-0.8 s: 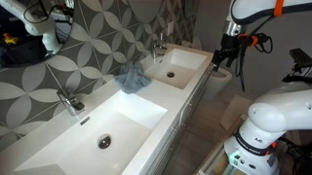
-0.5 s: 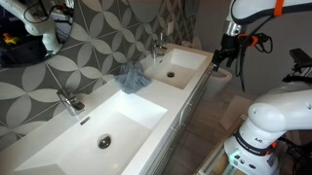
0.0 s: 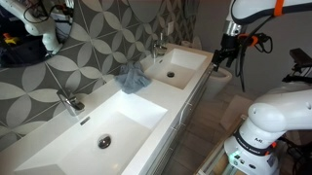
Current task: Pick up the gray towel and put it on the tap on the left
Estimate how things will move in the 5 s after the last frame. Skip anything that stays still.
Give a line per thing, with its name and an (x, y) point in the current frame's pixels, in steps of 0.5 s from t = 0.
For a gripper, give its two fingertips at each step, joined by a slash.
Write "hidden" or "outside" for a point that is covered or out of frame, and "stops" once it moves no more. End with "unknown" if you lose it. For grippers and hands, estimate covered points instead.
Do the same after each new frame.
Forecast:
gray towel: (133, 78) (133, 78) (133, 78) (133, 78) (133, 78) (133, 78) (132, 78) (132, 79) (131, 79) (127, 80) (123, 69)
gripper: (228, 67)/(216, 70) (206, 53)/(196, 58) (172, 48)/(161, 54) (158, 56)/(148, 63) (154, 60)/(144, 66) (152, 60)/(142, 66) (146, 64)/(136, 70) (141, 70)/(135, 73) (138, 74)/(137, 74) (134, 71)/(134, 71) (126, 54)/(125, 54)

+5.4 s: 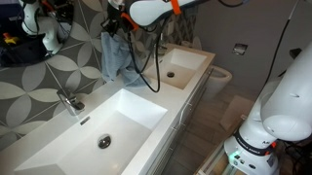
gray towel: (119, 61) (114, 63) (97, 54) (58, 48) (48, 67) (60, 80) (62, 84) (67, 93) (73, 104) stops
gripper: (112, 35)/(111, 35) (108, 32)/(107, 33) (88, 16)/(87, 17) outside (30, 29)/(28, 30) (43, 47)/(42, 47) (45, 50)/(43, 51) (52, 76)/(51, 77) (61, 85)/(60, 86) (62, 82)/(57, 86) (66, 62)/(50, 75)

